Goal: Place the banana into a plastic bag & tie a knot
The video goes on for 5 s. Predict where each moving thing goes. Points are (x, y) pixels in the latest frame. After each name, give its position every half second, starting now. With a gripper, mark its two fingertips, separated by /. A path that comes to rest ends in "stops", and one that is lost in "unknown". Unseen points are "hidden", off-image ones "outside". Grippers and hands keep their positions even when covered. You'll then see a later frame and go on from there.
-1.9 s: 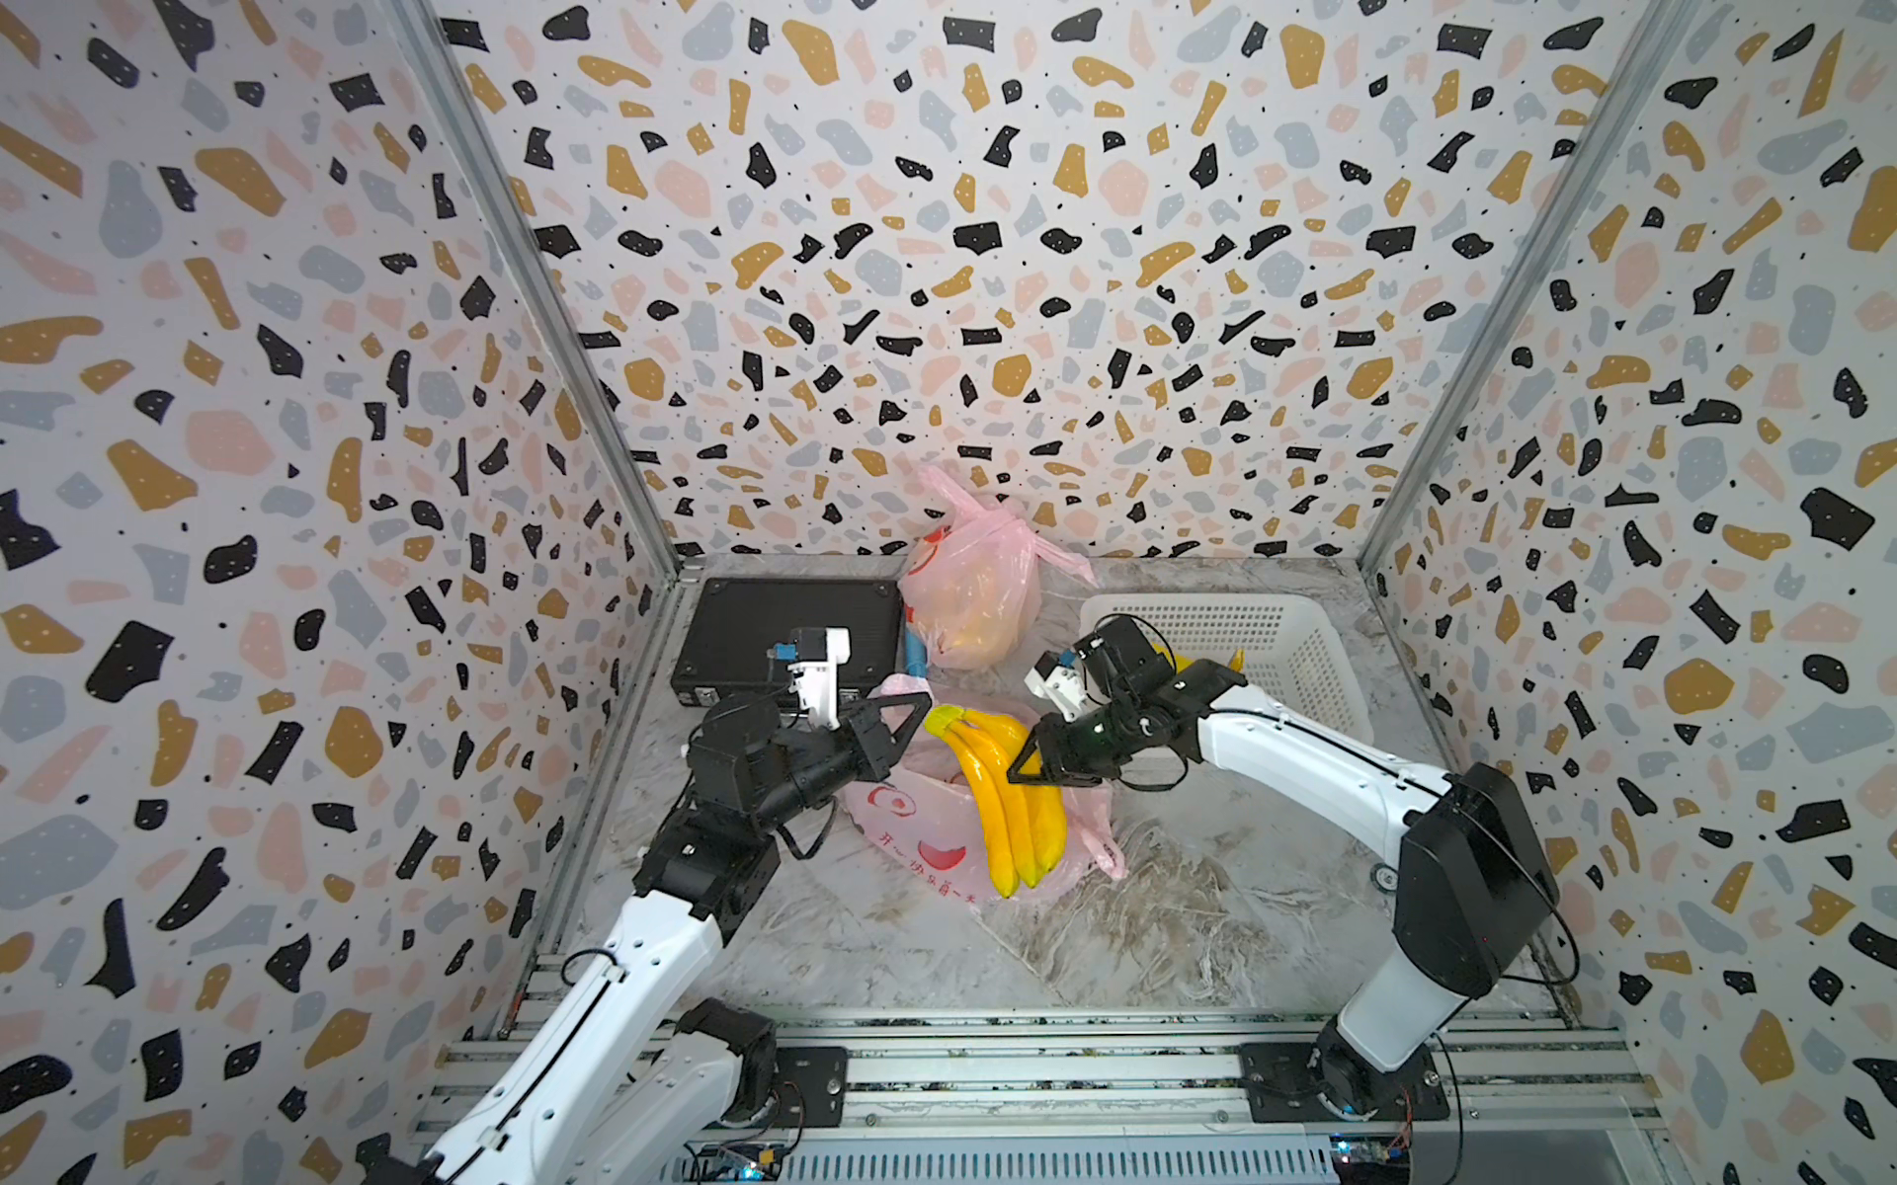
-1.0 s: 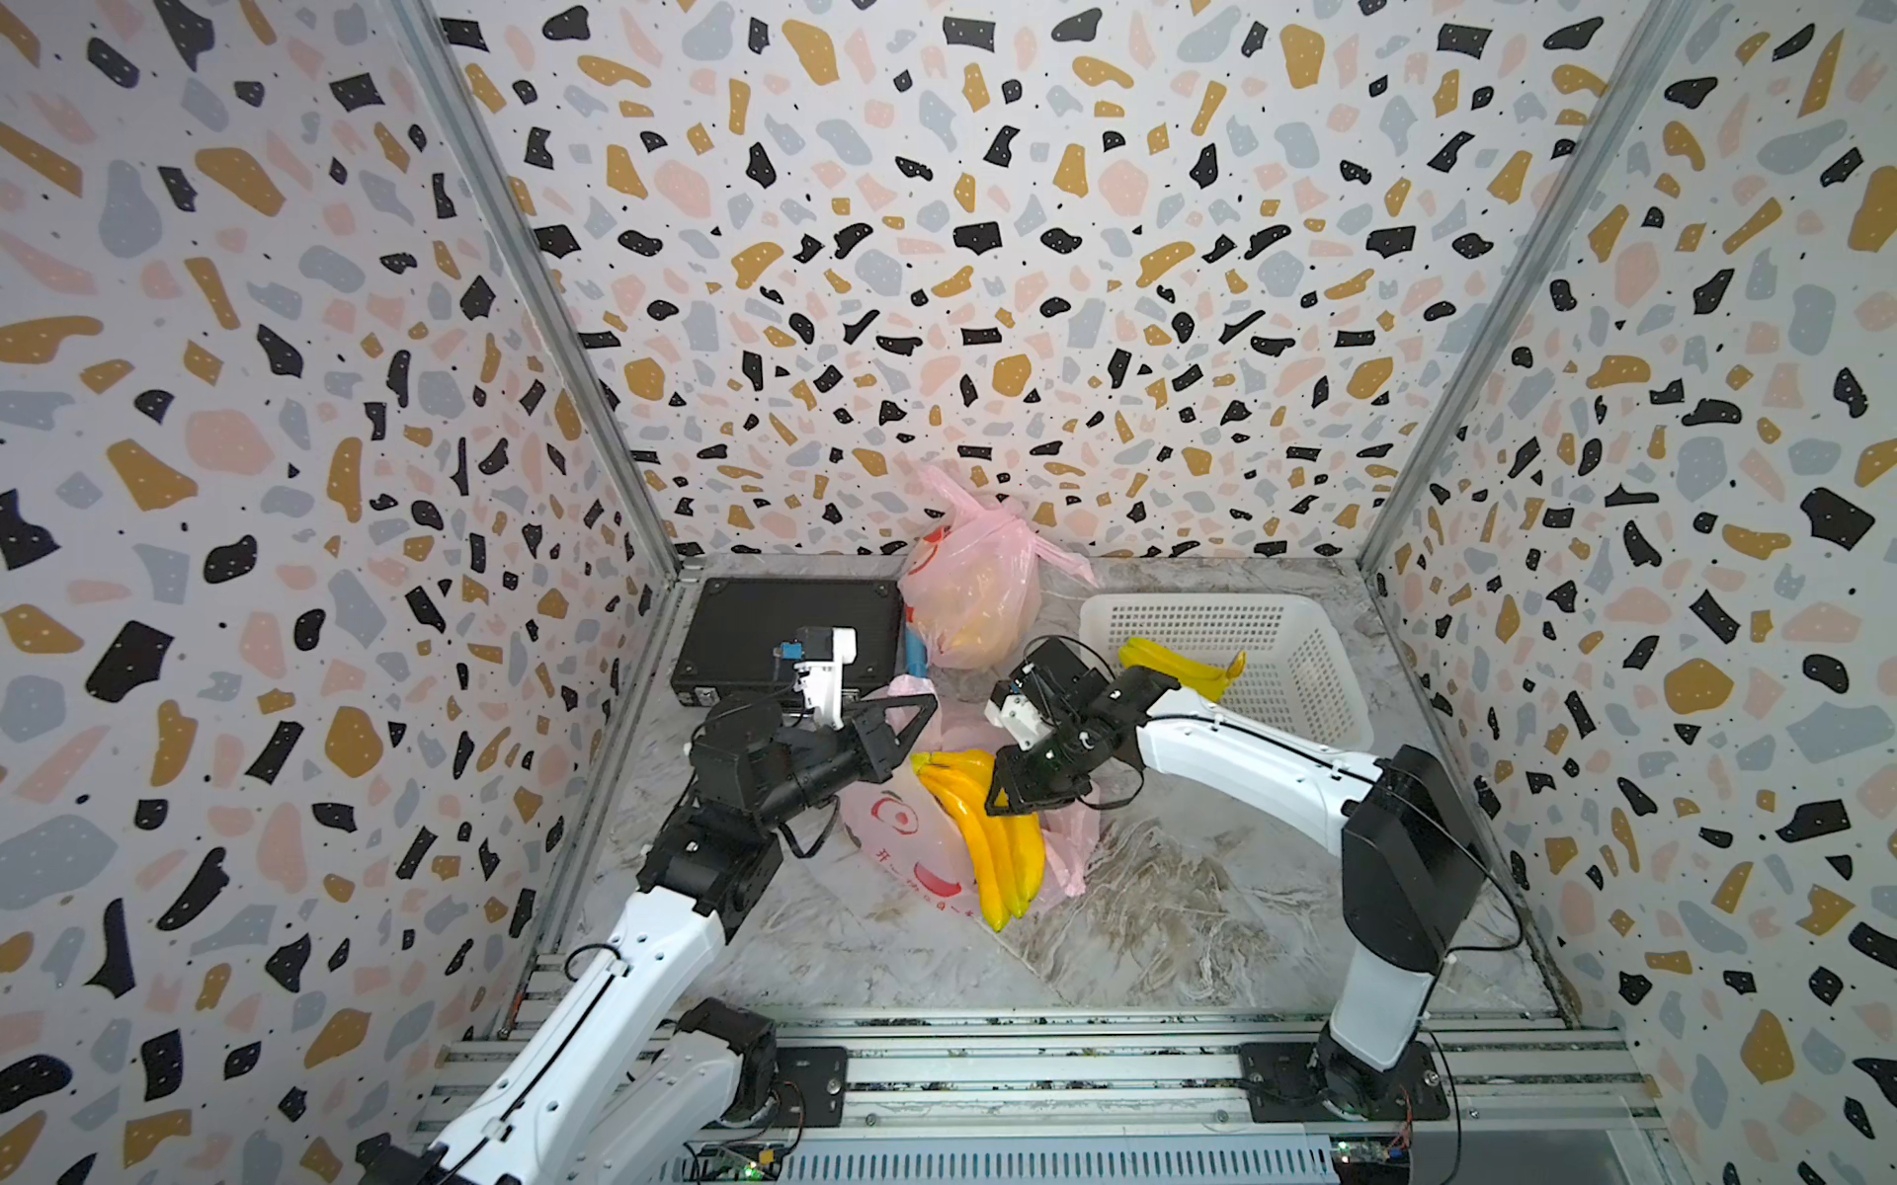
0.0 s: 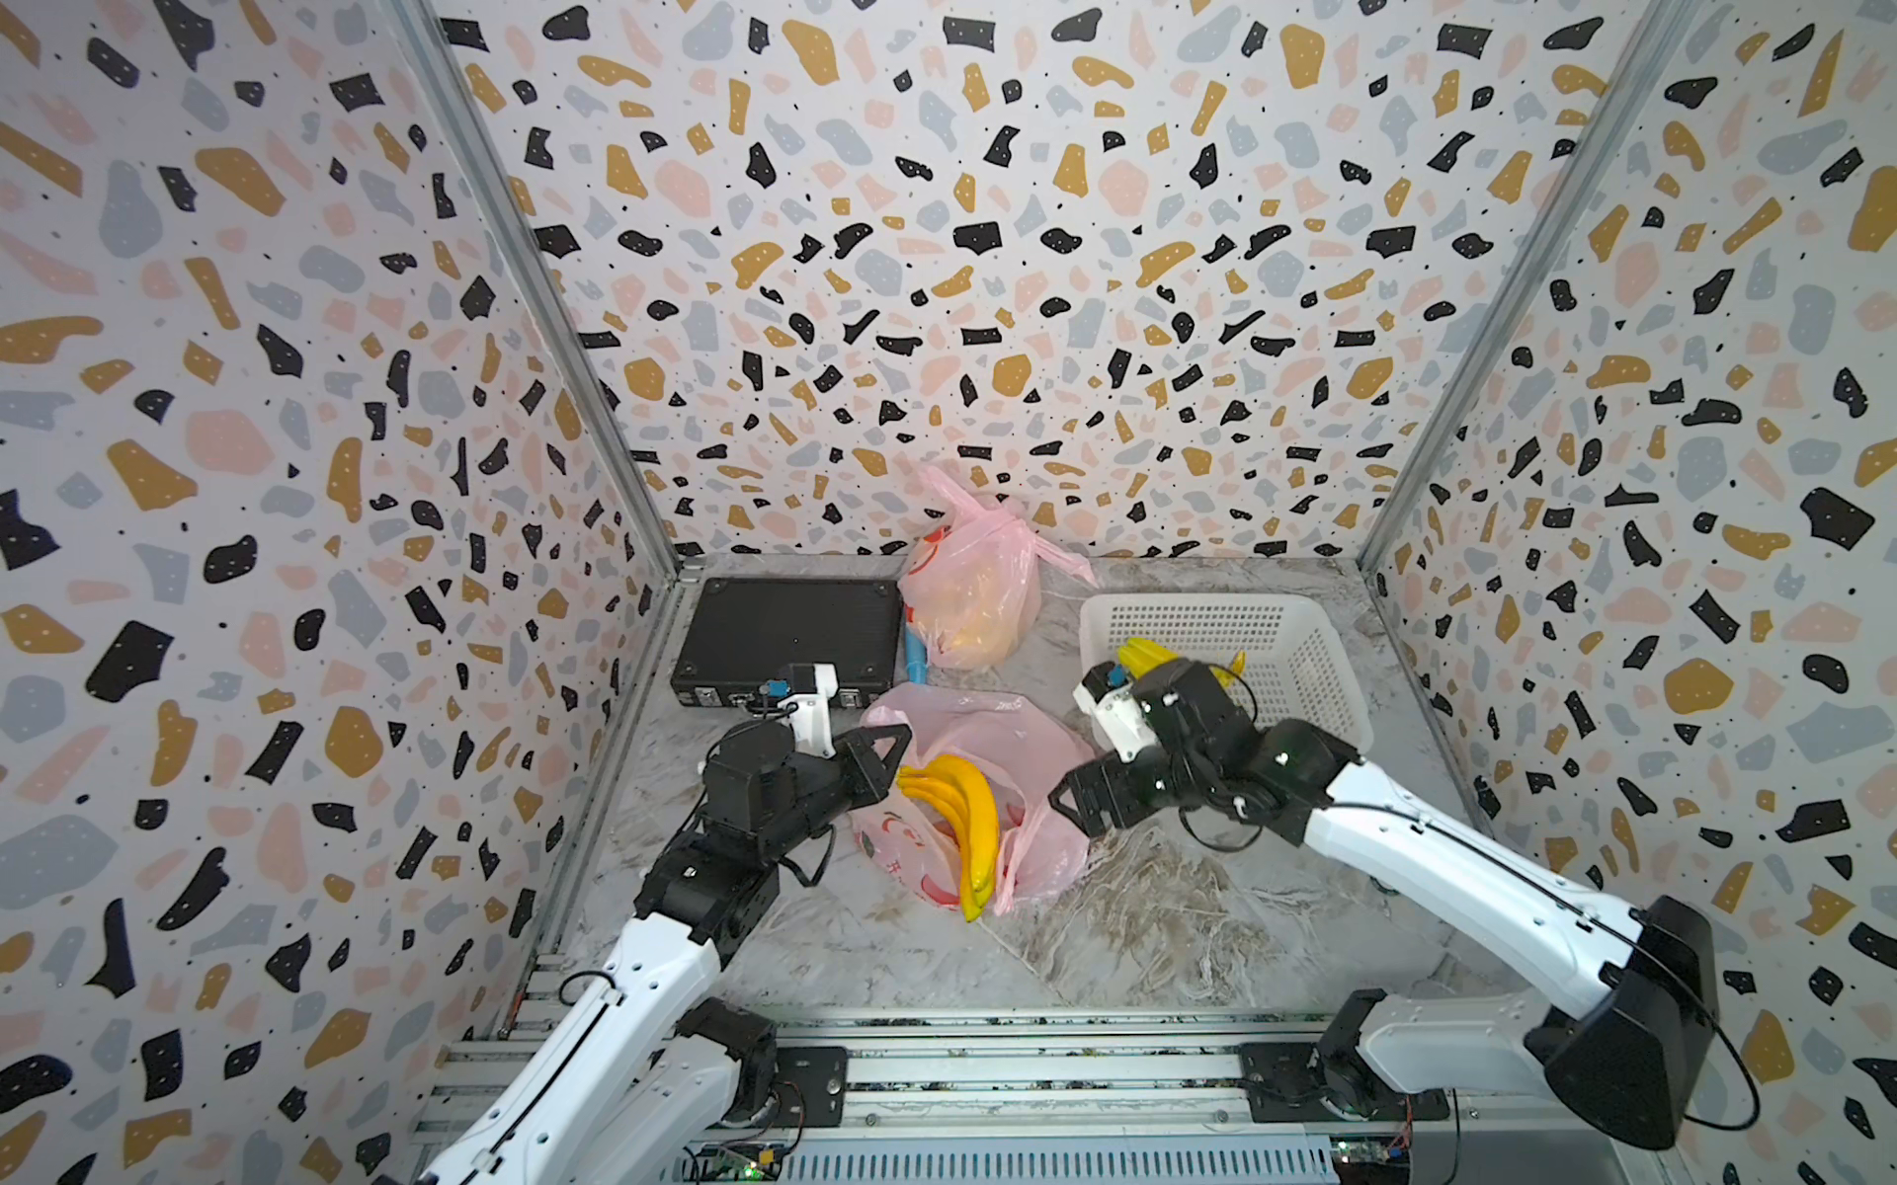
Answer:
yellow banana bunch: (960, 827) (954, 832) (951, 832) (945, 823) (940, 783) (976, 775) stops
small yellow banana bunch: (1180, 672) (1180, 672) (1180, 672) (1180, 672) (1180, 672) (1180, 672) (1180, 672) (1180, 672) (1177, 672) (1171, 665) (1136, 650)
robot's left gripper: (906, 731)/(908, 730) (902, 725)/(904, 724) (901, 729)/(902, 728) (896, 720)/(898, 719) (863, 678)/(865, 677) (884, 712)/(886, 711) (885, 705)/(888, 705) (890, 707)/(893, 707) (894, 708)/(896, 707) (893, 709)/(896, 708) (887, 722)/(889, 721)
robot's right gripper: (1047, 799)/(1105, 771) (1013, 908)/(1048, 824) (990, 898)/(1010, 821) (992, 842)/(992, 842) (1073, 740)/(1073, 740) (1045, 786)/(1098, 730) (1146, 673)/(1216, 671) (1202, 668)/(1273, 688) (1210, 663)/(1247, 676) (1221, 659)/(1230, 663) (1213, 604)/(1219, 607)

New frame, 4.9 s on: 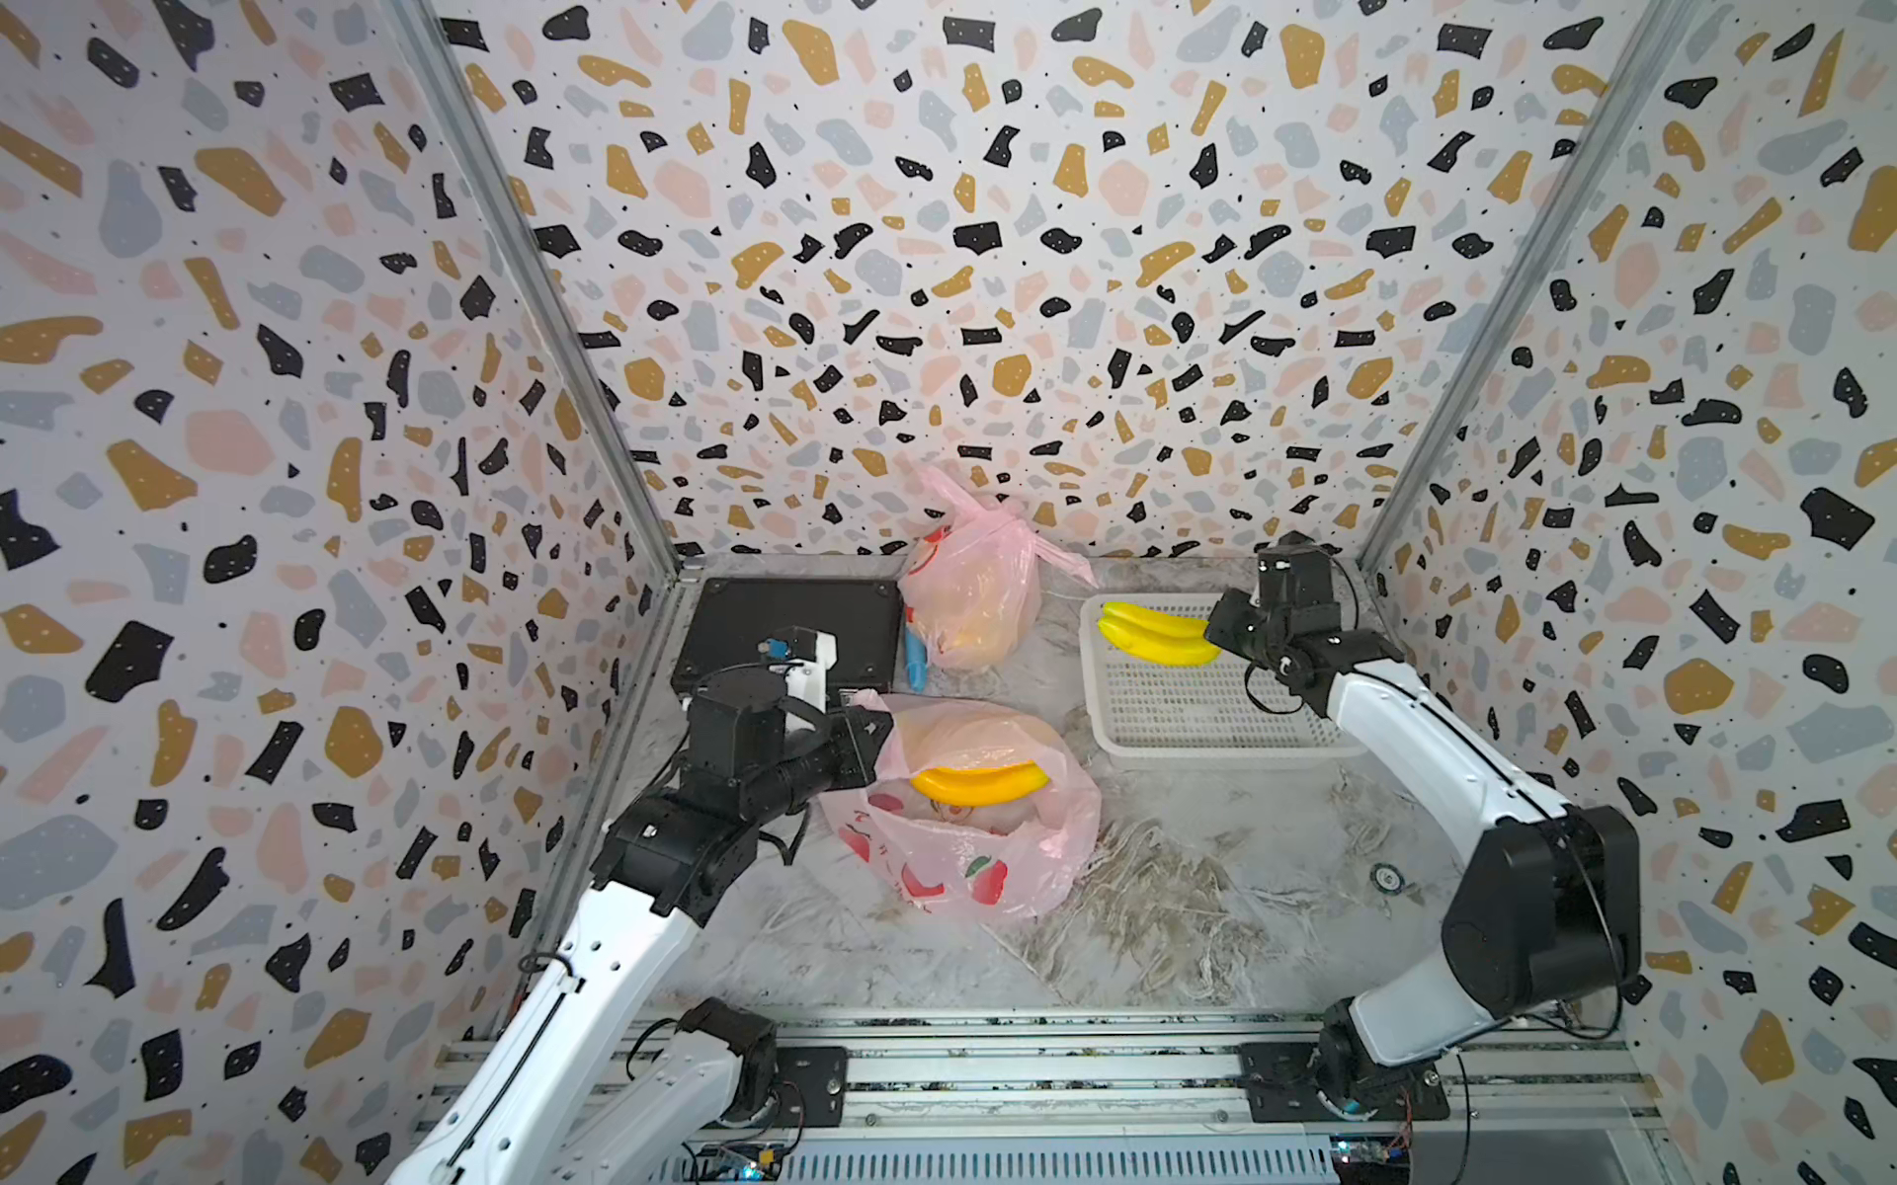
yellow banana bunch: (978, 782) (978, 782) (974, 777) (972, 774) (970, 775) (970, 777) (973, 780) (975, 781) (972, 779) (991, 813) (992, 868)
small yellow banana bunch: (1159, 634) (1043, 714) (1008, 766) (982, 791) (970, 776) (967, 767) (976, 767) (980, 766) (978, 761) (995, 797) (992, 850)
pink fruit-print plastic bag: (957, 806) (960, 806) (968, 808) (970, 807) (966, 803) (964, 800) (967, 800) (969, 799) (966, 794) (985, 775) (983, 799)
robot's left gripper: (888, 719)/(891, 719) (875, 727)/(878, 727) (891, 716)/(893, 715) (912, 718)/(914, 717) (921, 703)/(923, 703) (901, 697)/(903, 696) (880, 701)/(882, 700) (863, 677)/(866, 676) (857, 673)/(859, 672) (855, 659)/(857, 658) (822, 609)/(824, 608)
robot's right gripper: (1220, 611)/(1226, 614) (1095, 666)/(1100, 668) (1033, 740)/(1039, 741) (1054, 724)/(1061, 725) (996, 741)/(1024, 744) (966, 734)/(1037, 706) (1080, 784)/(1137, 736) (1073, 809)/(1122, 747) (1051, 782)/(1092, 736) (1075, 706)/(1075, 706) (1106, 670)/(1106, 670)

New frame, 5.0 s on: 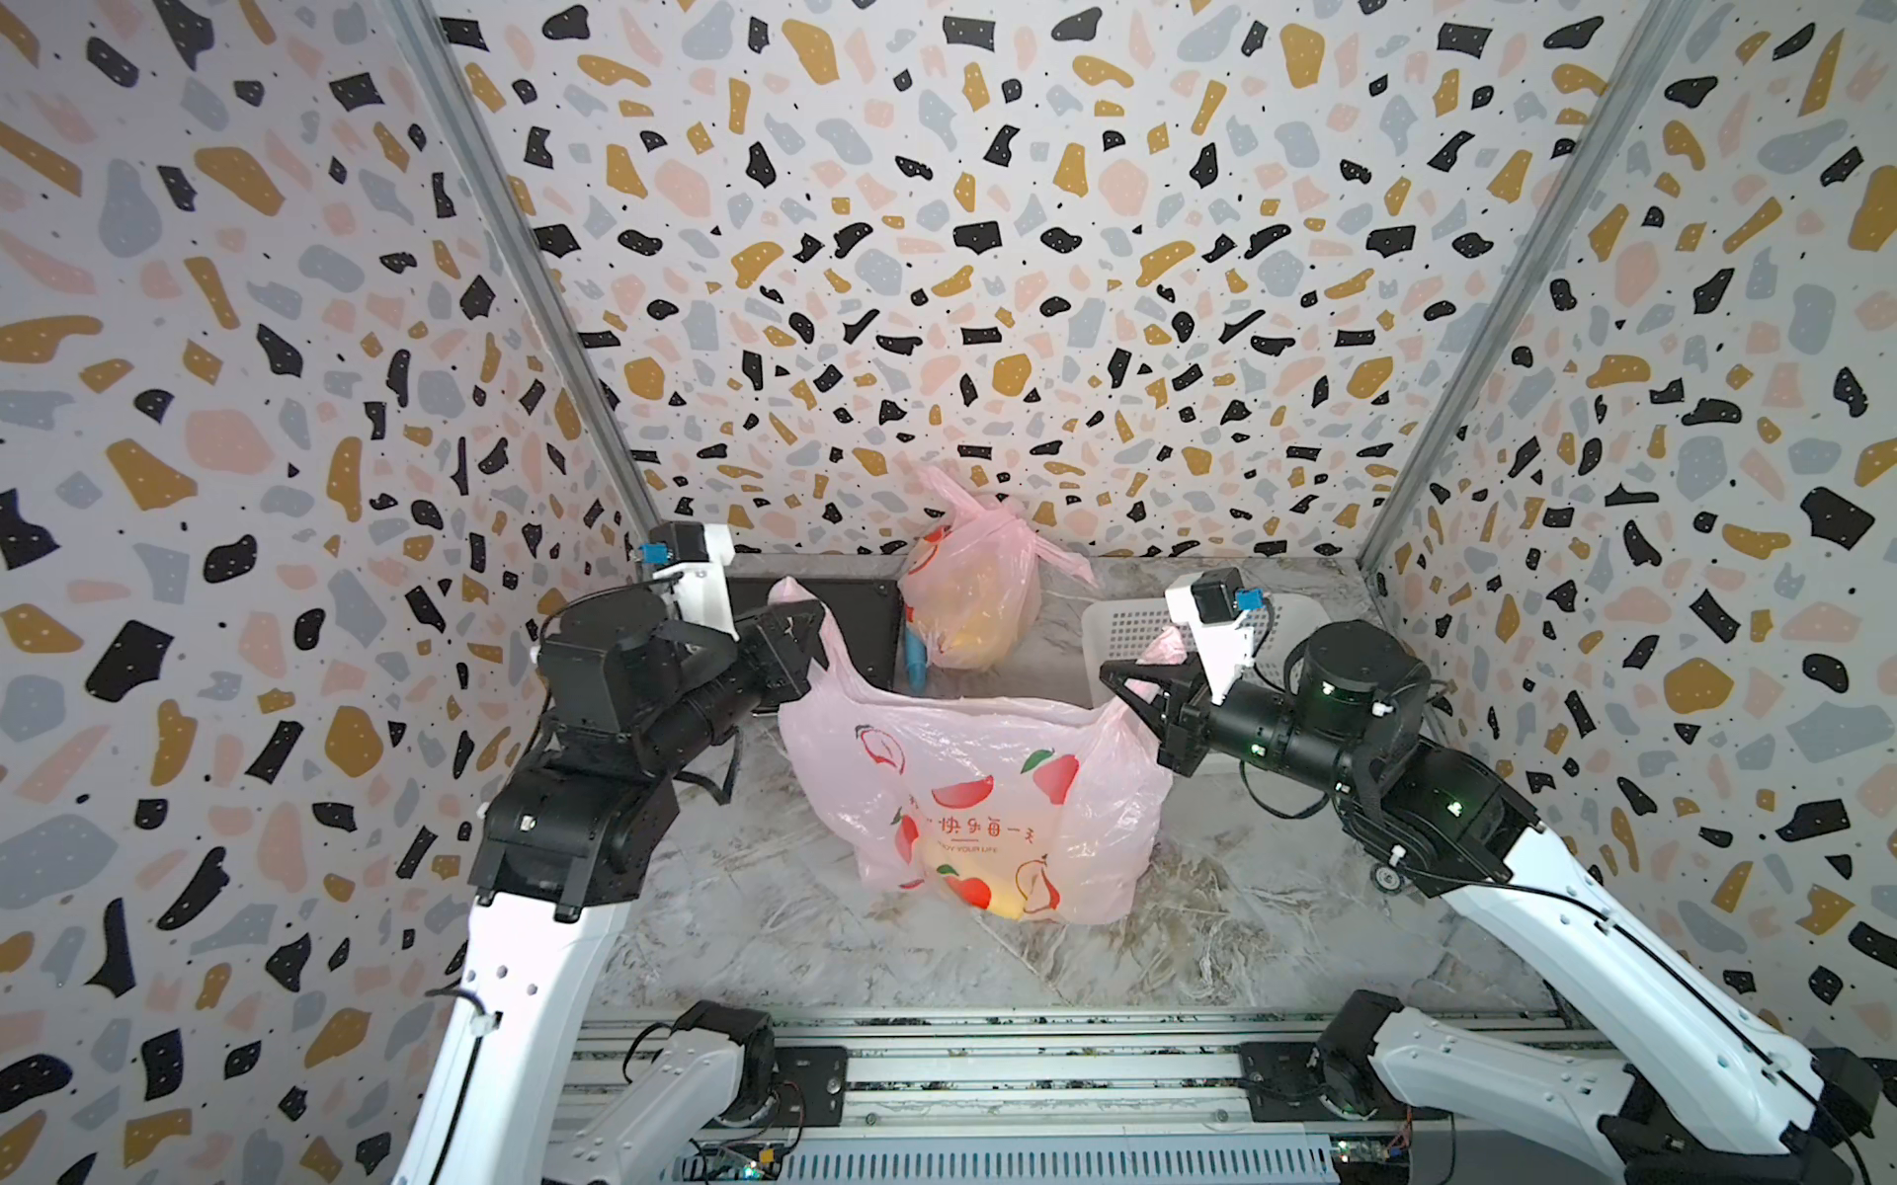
yellow banana bunch: (990, 865) (1020, 904) (1026, 901) (1027, 897) (1029, 895) (1029, 895) (1030, 891) (1031, 887) (1009, 854) (1022, 835) (1023, 828)
small yellow banana bunch: (990, 847) (1020, 883) (1026, 880) (1027, 876) (1029, 874) (1029, 874) (1030, 871) (1031, 866) (1012, 836) (1023, 819) (1023, 814)
pink fruit-print plastic bag: (981, 797) (1005, 835) (1008, 835) (1013, 828) (1017, 827) (1017, 827) (1019, 821) (1022, 814) (1003, 788) stops
robot's left gripper: (820, 607)/(823, 606) (870, 651)/(874, 650) (803, 652)/(872, 648) (828, 720)/(889, 721) (866, 719)/(915, 741) (846, 680)/(877, 703) (880, 681)/(893, 696) (916, 701)/(917, 702) (933, 672)/(935, 673) (891, 704)/(894, 704) (873, 702)/(876, 702)
robot's right gripper: (1104, 668)/(1104, 668) (1099, 704)/(1099, 704) (1114, 688)/(1114, 688) (1129, 675)/(1129, 675) (1128, 674)/(1128, 674) (1124, 677)/(1124, 677) (1115, 666)/(1115, 666) (1111, 661)/(1111, 661) (1098, 644)/(1098, 644) (1079, 676)/(1104, 656) (1093, 663)/(1133, 641)

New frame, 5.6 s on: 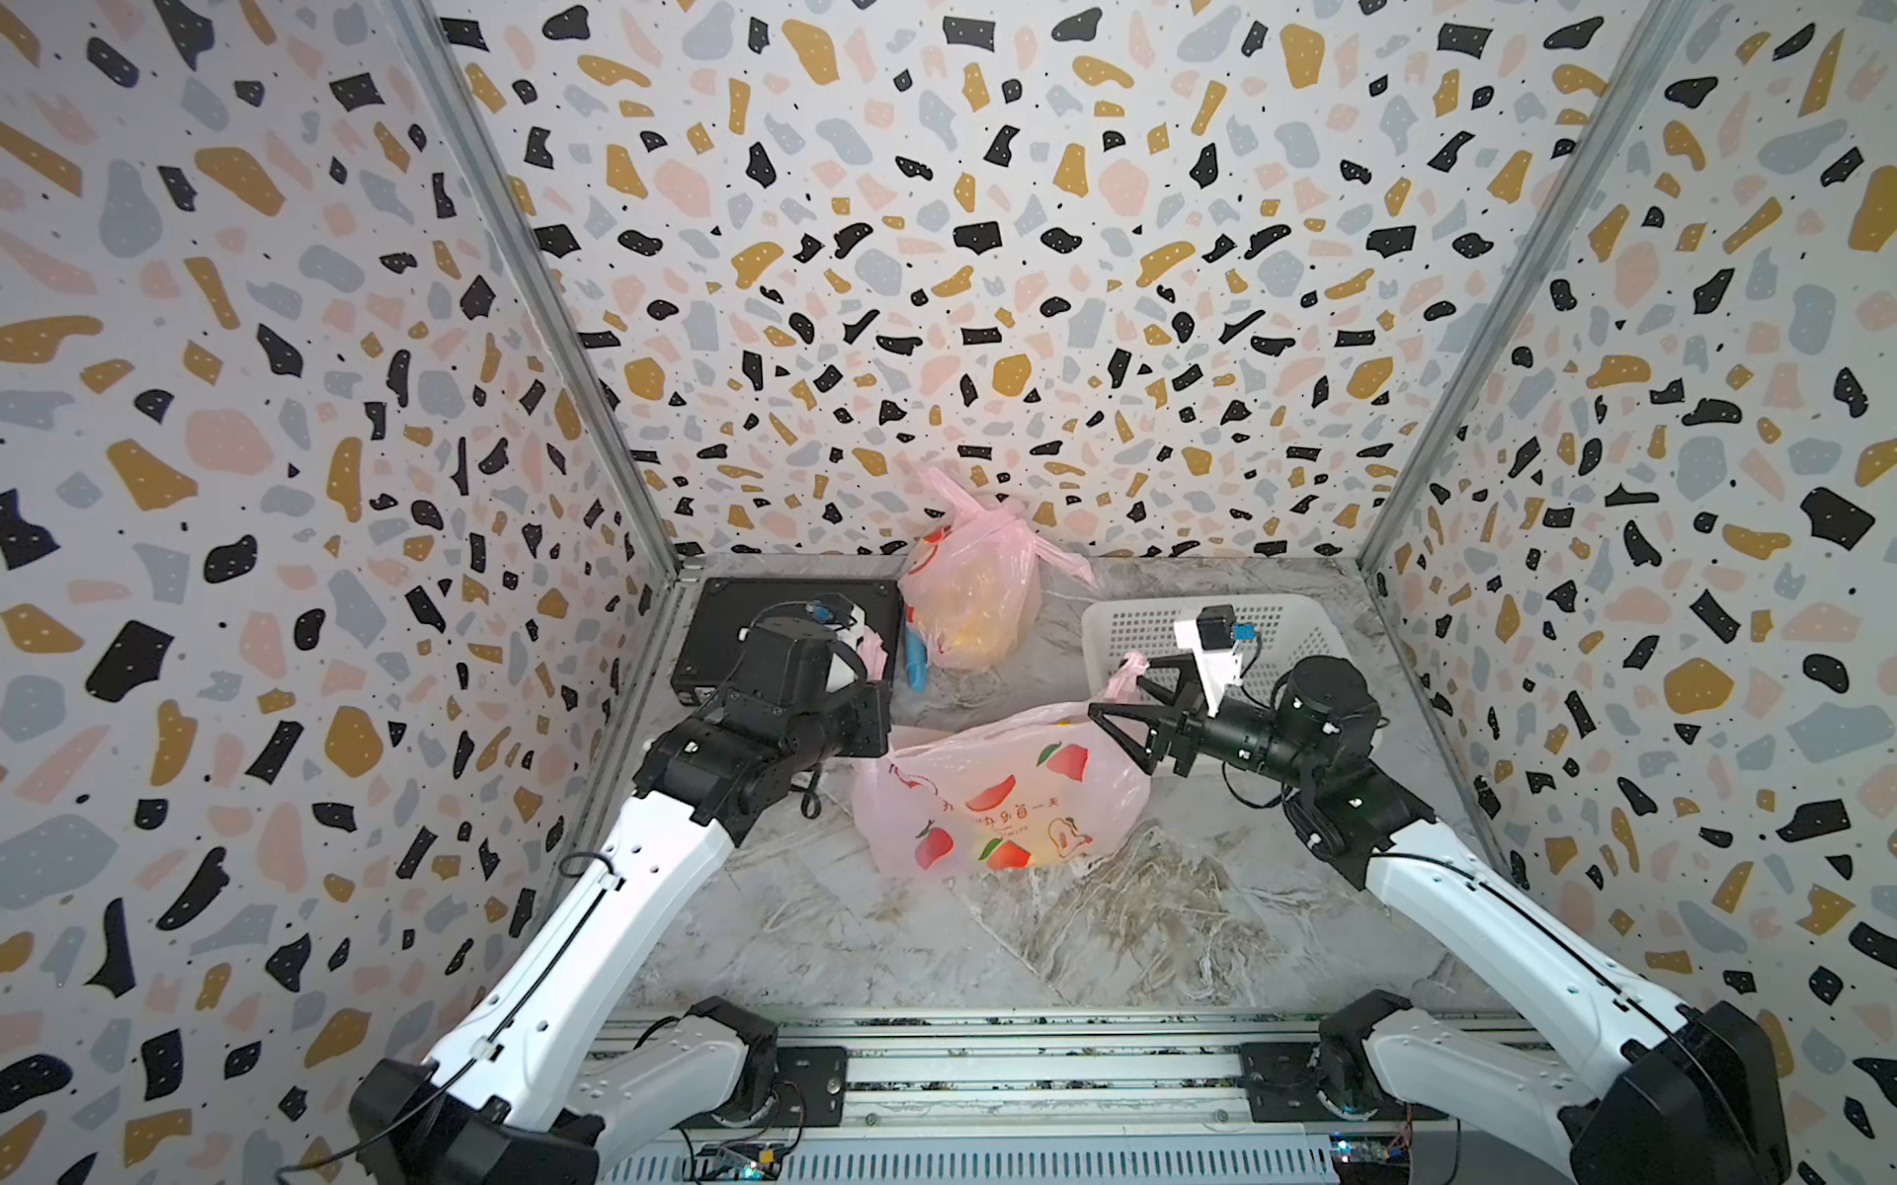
yellow banana bunch: (1020, 827) (1021, 827) (1038, 842) (1067, 879) stops
small yellow banana bunch: (1020, 812) (1021, 812) (1038, 826) (1066, 859) stops
pink fruit-print plastic bag: (1002, 788) (1002, 787) (1021, 793) (1052, 824) (1060, 839) (1069, 826) (1064, 850) stops
robot's left gripper: (879, 700)/(882, 700) (883, 701)/(886, 701) (908, 695)/(911, 695) (956, 713)/(959, 714) (1016, 716)/(1018, 717) (1018, 677)/(1021, 679) (1014, 716)/(1031, 734) (940, 704)/(1011, 762) (909, 738)/(978, 778) (960, 738)/(1001, 775) (981, 732)/(1014, 762)
robot's right gripper: (1093, 709)/(1118, 670) (1094, 720)/(1114, 686) (1114, 662)/(1115, 662) (1139, 711)/(1139, 711) (1143, 727)/(1144, 727) (1167, 679)/(1167, 679) (1151, 726)/(1152, 726) (1149, 724)/(1149, 724) (1141, 723)/(1141, 723) (1132, 730)/(1132, 730) (1128, 732)/(1128, 732)

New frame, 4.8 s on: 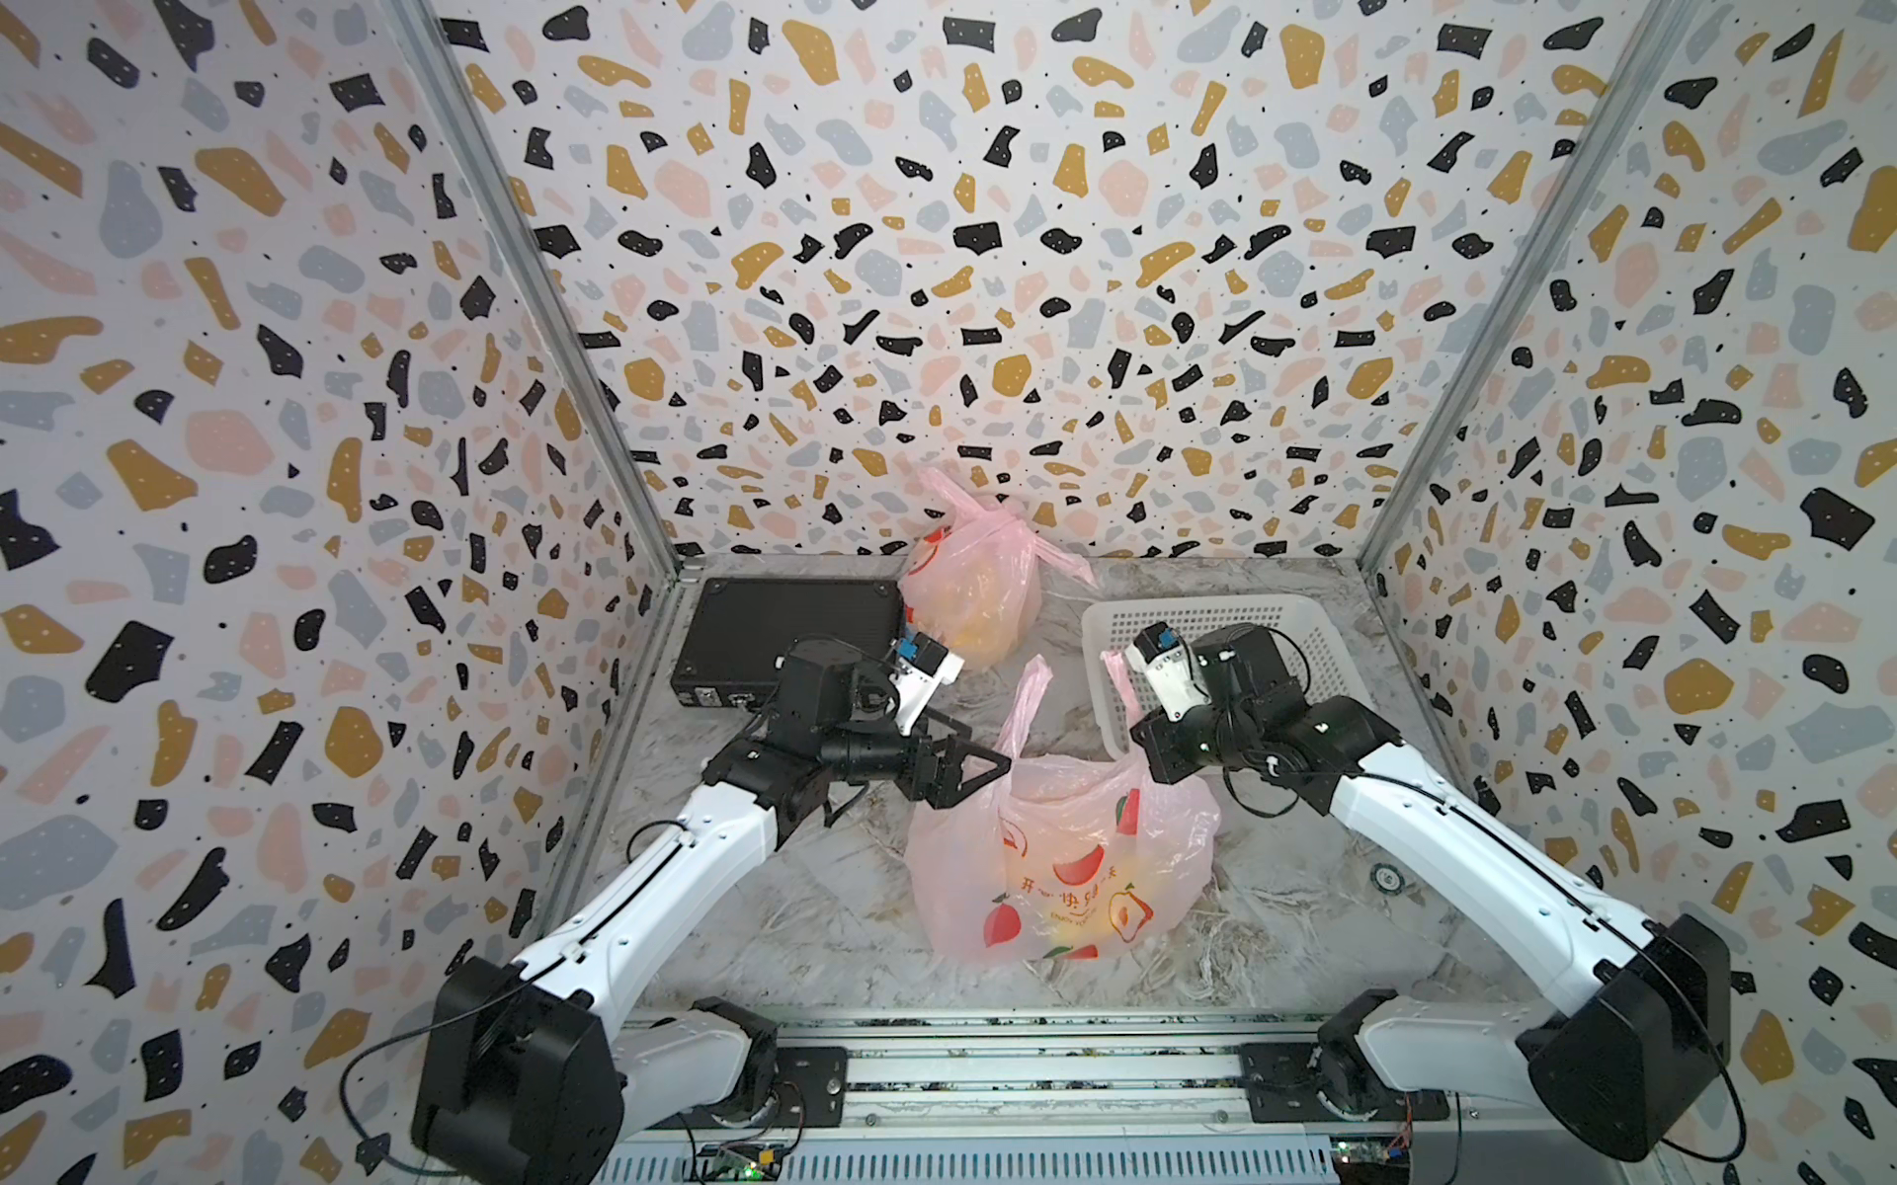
robot's left gripper: (972, 734)/(1008, 766) (999, 743)/(1024, 770) (1014, 758)/(1016, 759) (1012, 765)/(1014, 767) (1018, 775)/(1020, 777) (1014, 777)/(1032, 801) stops
robot's right gripper: (1129, 732)/(1129, 732) (1126, 734)/(1126, 733) (1119, 734)/(1119, 734) (1068, 799)/(1068, 799) (1066, 806)/(1066, 806) (1065, 807)/(1065, 806) (1057, 817)/(1057, 816) (1049, 818)/(1076, 778) (1044, 735)/(1091, 710) (1016, 715)/(1052, 710) (1040, 717)/(1040, 717)

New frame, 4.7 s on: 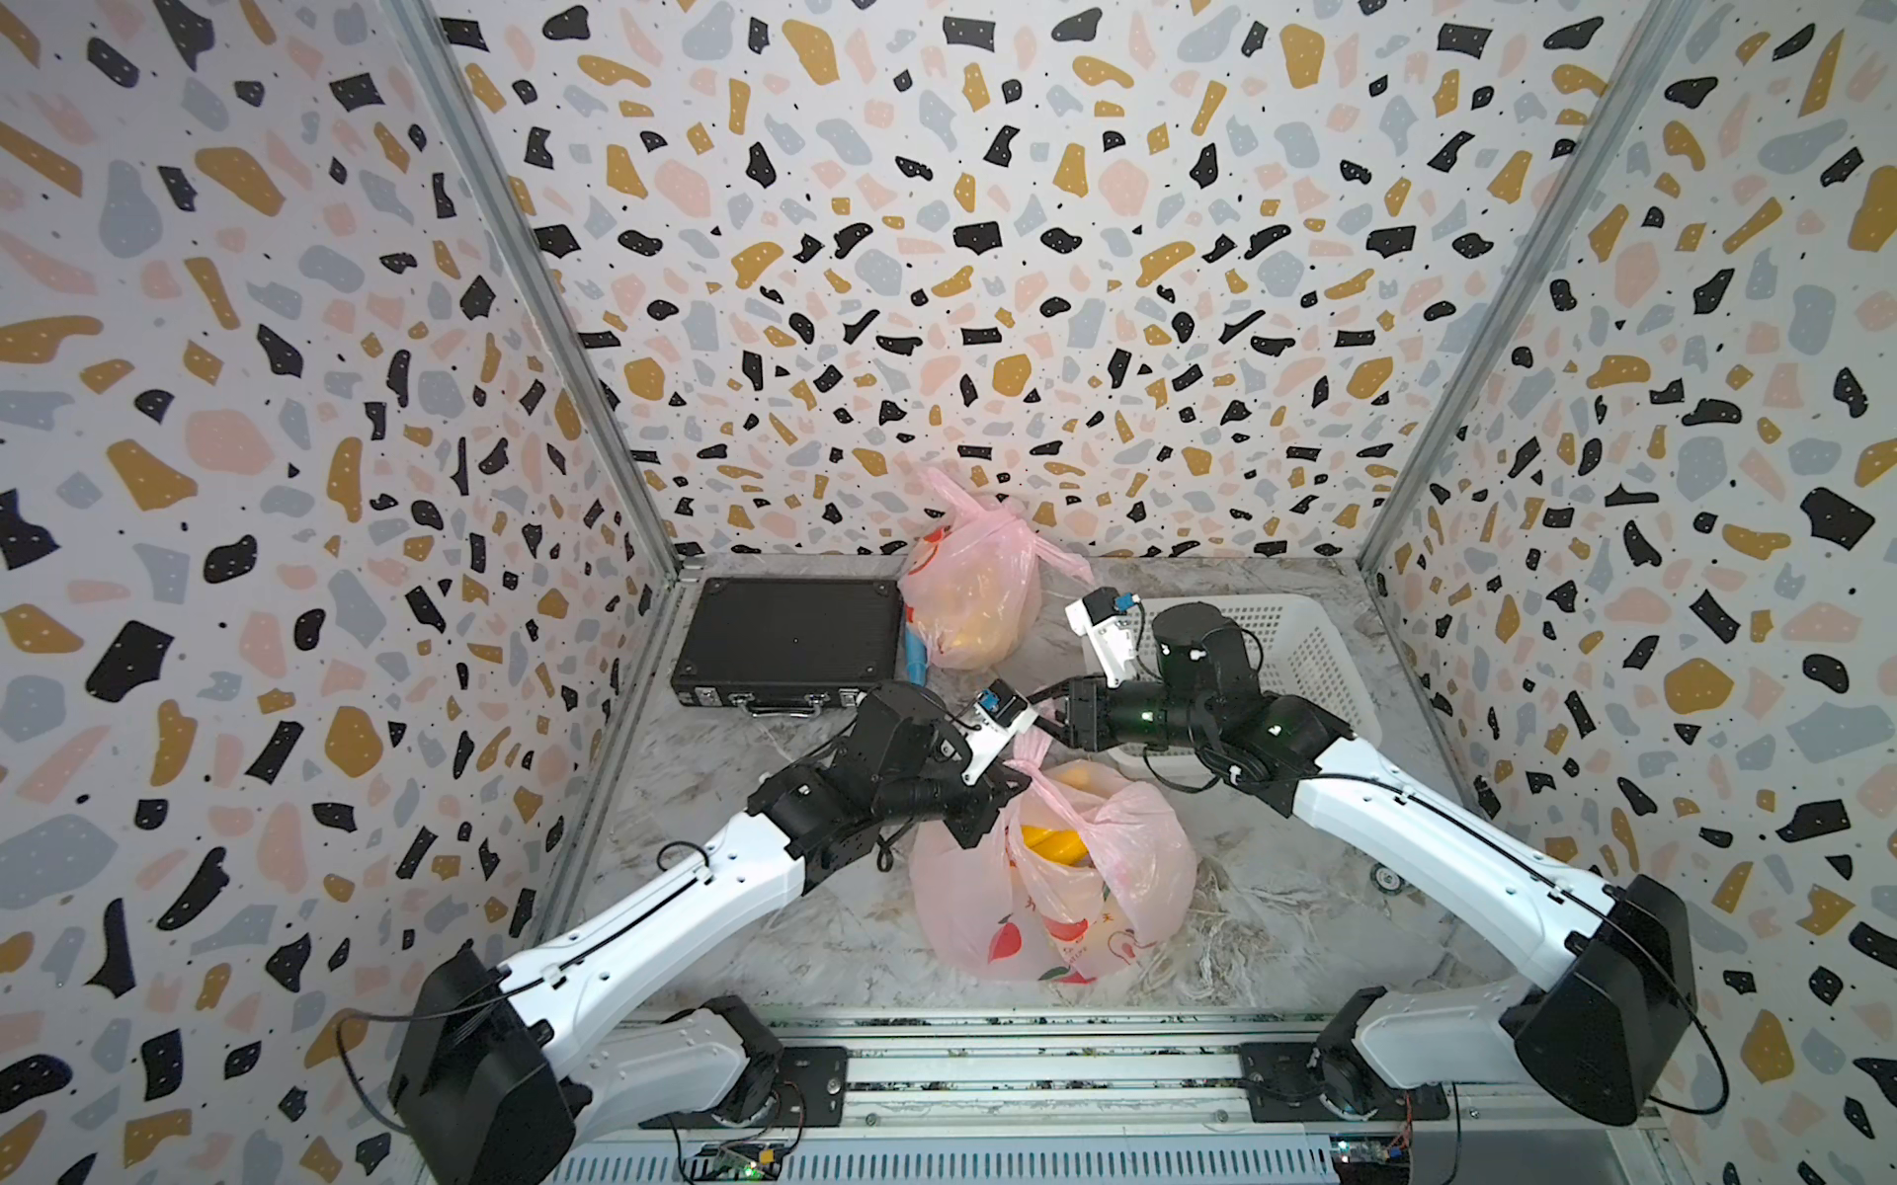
robot's left gripper: (1028, 781)/(1030, 784) (1014, 767)/(1048, 812) (1015, 767)/(1057, 831) (1024, 785)/(1048, 822) (1030, 791)/(1032, 793) (1021, 782)/(1022, 784) (1031, 781)/(1032, 784) stops
robot's right gripper: (1017, 706)/(1033, 705) (1053, 709)/(1054, 709) (1057, 709)/(1057, 709) (1052, 713)/(1052, 713) (1056, 727)/(1056, 727) (1075, 774)/(1079, 768) (1105, 699)/(1124, 695) (1047, 732)/(1057, 730) (1032, 775)/(1041, 763) (1030, 793)/(1045, 771) (1029, 818)/(1049, 780)

